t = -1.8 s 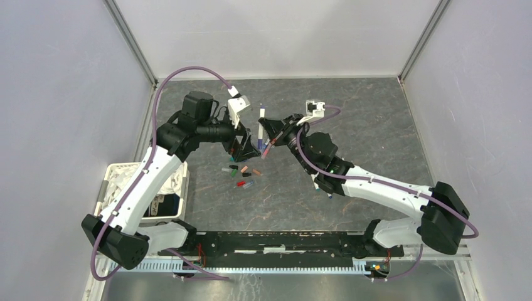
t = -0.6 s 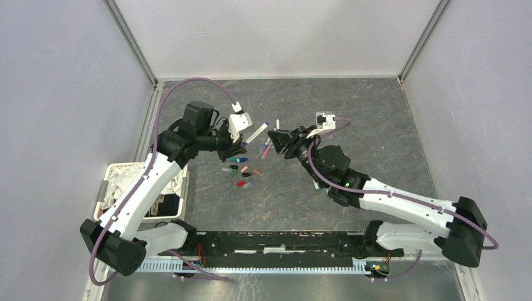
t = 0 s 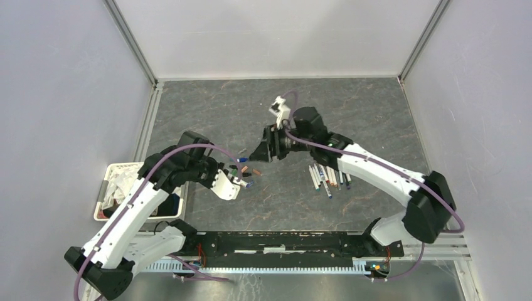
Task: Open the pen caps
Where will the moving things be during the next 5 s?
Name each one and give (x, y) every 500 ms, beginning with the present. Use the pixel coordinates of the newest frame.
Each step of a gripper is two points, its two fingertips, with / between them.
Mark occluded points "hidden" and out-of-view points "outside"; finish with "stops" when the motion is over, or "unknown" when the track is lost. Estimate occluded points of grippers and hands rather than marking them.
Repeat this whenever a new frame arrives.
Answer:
white marker with blue tip: (230, 165) (234, 169) (238, 174) (242, 178) (245, 180) (265, 180) (284, 198) (261, 187) (258, 186) stops
robot's left gripper: (218, 167)/(218, 168) (220, 168)/(220, 168) (221, 164)/(220, 168) (229, 172)/(223, 185) (231, 175)/(230, 178) (244, 173)/(242, 176) (225, 165)/(222, 172) (241, 175)/(233, 193) (244, 166)/(238, 182) (243, 178)/(241, 183) (242, 177)/(240, 181)
robot's right gripper: (250, 157)/(258, 153) (231, 180)/(238, 176) (231, 184)/(232, 184) (238, 186)/(239, 185) (239, 188)/(240, 187) (258, 189)/(259, 188) (282, 207)/(282, 206) (255, 192)/(255, 191) (253, 193)/(254, 192) (249, 189)/(249, 188) (250, 190)/(250, 190)

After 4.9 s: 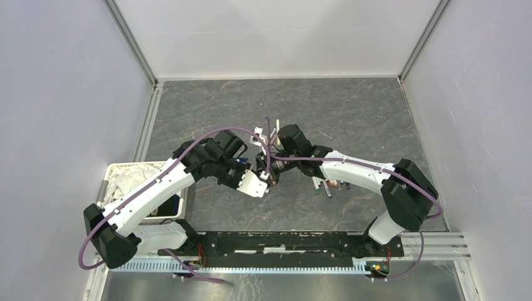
white marker with blue tip: (256, 185) (256, 185) (256, 185) (256, 185) (256, 186) (257, 188) (271, 189) (293, 197) (325, 169) (334, 170) (342, 170)
robot's left gripper: (243, 178)/(241, 181) (241, 176)/(239, 181) (241, 180)/(241, 181) (239, 177)/(236, 182) (239, 180)/(238, 182) (240, 182)/(239, 184) (240, 173)/(239, 176) (224, 159)/(223, 162) (240, 166)/(240, 168) (241, 166)/(242, 172) (241, 132)/(250, 151)
robot's right gripper: (250, 190)/(250, 190) (251, 190)/(251, 190) (250, 191)/(250, 190) (250, 192)/(251, 191) (250, 193)/(251, 193) (242, 196)/(243, 195) (246, 191)/(247, 190) (286, 215)/(287, 214) (312, 162)/(314, 162) (326, 159)/(327, 159) (325, 161)/(328, 161)

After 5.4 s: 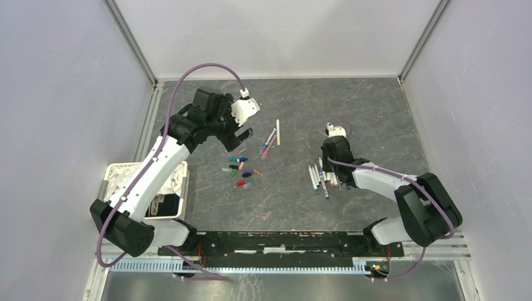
cream-yellow marker: (278, 132) (278, 132) (278, 132) (278, 132) (283, 132) (287, 133) (257, 131) (250, 131) (250, 134) (238, 157) (228, 177)
pale yellow marker cap: (278, 141) (278, 141) (278, 141) (279, 141) (285, 141) (288, 144) (257, 147) (250, 146) (246, 147) hidden hidden
robot's left gripper: (230, 118)/(243, 140) (223, 116)/(238, 137) (205, 105)/(225, 123) (210, 116)/(229, 134) (212, 119)/(230, 137) (221, 128)/(238, 144) (239, 138)/(251, 154) (248, 146)/(253, 157) (249, 152)/(249, 152) (229, 161)/(229, 161) (211, 172)/(211, 172)
robot's right gripper: (325, 162)/(328, 162) (323, 166)/(329, 165) (289, 128)/(297, 127) (278, 128)/(284, 127) (282, 126)/(283, 125) (290, 121)/(290, 121) (257, 123)/(257, 123) (249, 124)/(249, 124) (254, 126)/(254, 126) (266, 124)/(275, 122) (235, 169)/(244, 165)

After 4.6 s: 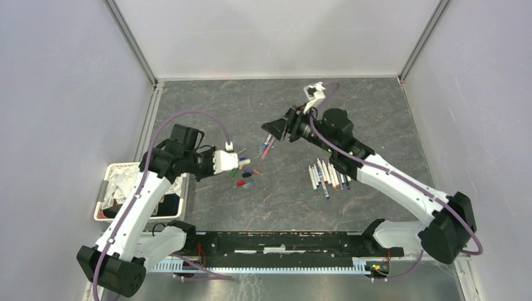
cream-yellow marker: (234, 165) (225, 182) (225, 183) (229, 183) (234, 183) (240, 183) (275, 189) (316, 173) (341, 167) hidden hidden
robot's left gripper: (220, 169)/(220, 169) (210, 172)/(210, 172) (210, 171)/(210, 171) (216, 163)/(209, 179) (221, 173)/(218, 181) (222, 177)/(222, 177) (212, 166)/(212, 166) (231, 171)/(231, 172) (237, 173)/(238, 174) (239, 149)/(245, 169) (237, 137)/(246, 157)
robot's right gripper: (262, 126)/(272, 123) (229, 178)/(237, 173) (217, 186)/(222, 183) (222, 189)/(222, 188) (228, 187)/(229, 187) (233, 189)/(233, 189) (283, 209)/(283, 208) (310, 166)/(312, 166) (340, 165)/(341, 165) (340, 167)/(342, 167) (340, 168)/(345, 169)

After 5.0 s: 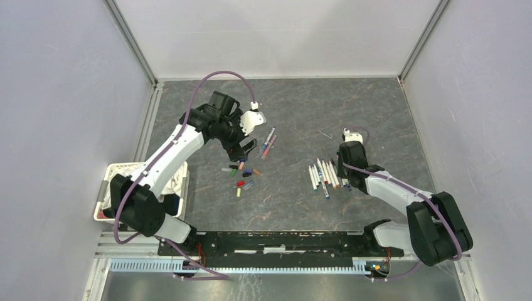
pink pen: (269, 146) (269, 146) (269, 146) (269, 146) (269, 146) (269, 146) (269, 147) (270, 148) (277, 150) (282, 153) (262, 140)
robot's left gripper: (237, 137)/(246, 157) (231, 137)/(241, 157) (228, 136)/(239, 155) (227, 136)/(238, 155) (227, 134)/(238, 154) (221, 128)/(235, 146) (212, 129)/(228, 146) (210, 127)/(226, 144) (209, 126)/(226, 144) (213, 122)/(229, 139) (239, 134)/(247, 152)
robot's right gripper: (341, 168)/(345, 168) (346, 169)/(347, 169) (344, 171)/(349, 171) (349, 174)/(354, 174) (348, 169)/(359, 169) (309, 136)/(322, 135) (271, 134)/(280, 134) (273, 138)/(277, 138) (276, 140)/(279, 140) (284, 141)/(284, 141) (264, 123)/(264, 123)

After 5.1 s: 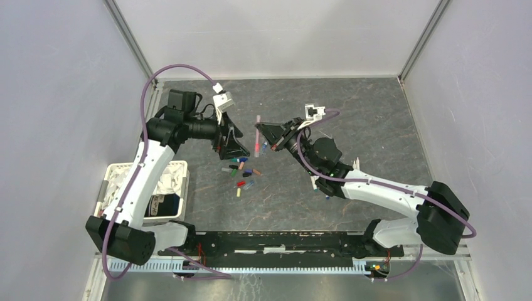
pink pen: (257, 136) (250, 133) (250, 137) (247, 144) (247, 155) (247, 166) (265, 183) (290, 194) (328, 170) (349, 170) hidden
robot's left gripper: (243, 136)/(250, 153) (253, 148)/(255, 160) (252, 153)/(252, 154) (233, 164)/(233, 165) (224, 170)/(224, 170) (222, 168)/(222, 169) (232, 168)/(231, 169) (215, 152)/(214, 153) (241, 158)/(241, 159) (248, 161)/(248, 164) (247, 140)/(252, 161)
robot's right gripper: (258, 123)/(258, 123) (249, 121)/(249, 121) (258, 126)/(258, 126) (259, 121)/(270, 116) (238, 167)/(245, 163) (233, 180)/(234, 179) (247, 183)/(247, 183) (283, 202)/(284, 202) (326, 168)/(326, 167) (345, 174)/(346, 174) (345, 172)/(348, 172)

